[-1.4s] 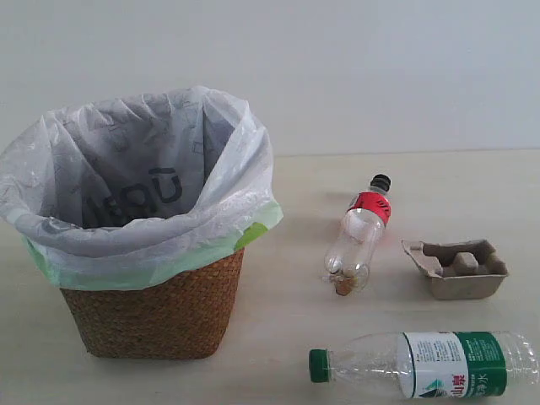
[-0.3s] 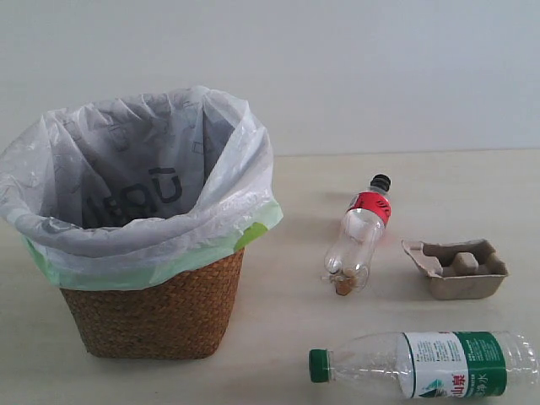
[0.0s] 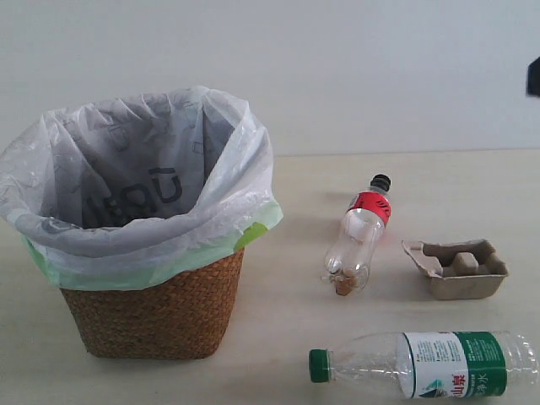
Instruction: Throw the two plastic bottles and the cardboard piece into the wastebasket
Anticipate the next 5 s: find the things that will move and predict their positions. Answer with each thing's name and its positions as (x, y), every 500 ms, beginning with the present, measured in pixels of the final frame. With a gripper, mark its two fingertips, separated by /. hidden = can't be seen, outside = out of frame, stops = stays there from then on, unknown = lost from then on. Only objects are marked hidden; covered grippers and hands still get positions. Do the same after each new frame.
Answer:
cardboard egg carton piece: (456, 269) (456, 269) (456, 269) (456, 268) (452, 265) (468, 215) (505, 131) (532, 118) (521, 144) hidden hidden
robot's right gripper: (527, 90)/outside (455, 234)/outside (448, 245)/(538, 237) (447, 262)/(529, 258) (450, 261)/(486, 260) (463, 217)/(502, 215) (487, 106)/(531, 106) outside (440, 141)/(484, 148) outside/(257, 39) (314, 87)/(403, 94)

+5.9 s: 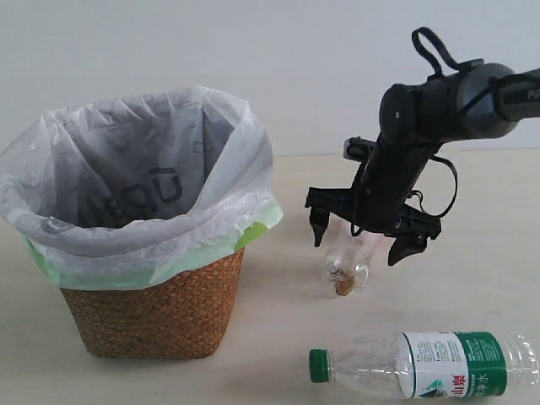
red-label plastic bottle: (359, 236) (398, 150) (439, 59) (395, 83) (237, 31) (269, 59) (301, 87) (161, 133) (158, 196) (166, 214) (163, 219)
robot's right gripper: (319, 242)/(385, 259) (363, 224)/(397, 225) (419, 43)/(462, 44) (342, 100)/(381, 111) (197, 6)/(233, 43) (454, 76)/(503, 69) (314, 116)/(354, 127) outside/(183, 23) (204, 97)/(290, 107) (345, 218)/(411, 172) (445, 392)/(464, 303)

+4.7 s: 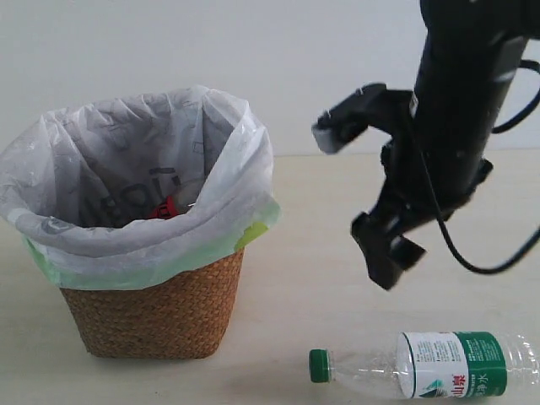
green-label plastic bottle: (429, 365) (429, 365) (435, 350) (443, 269) (357, 166) (272, 63) (285, 71) (322, 107) (99, 85) (110, 226) (110, 228)
robot's right gripper: (384, 281)/(436, 221) outside/(459, 322) outside/(419, 328) (442, 228)/(470, 185) (459, 56)/(521, 24) (223, 43)/(278, 50) (399, 49)/(457, 20) (373, 101)/(429, 100) outside outside outside

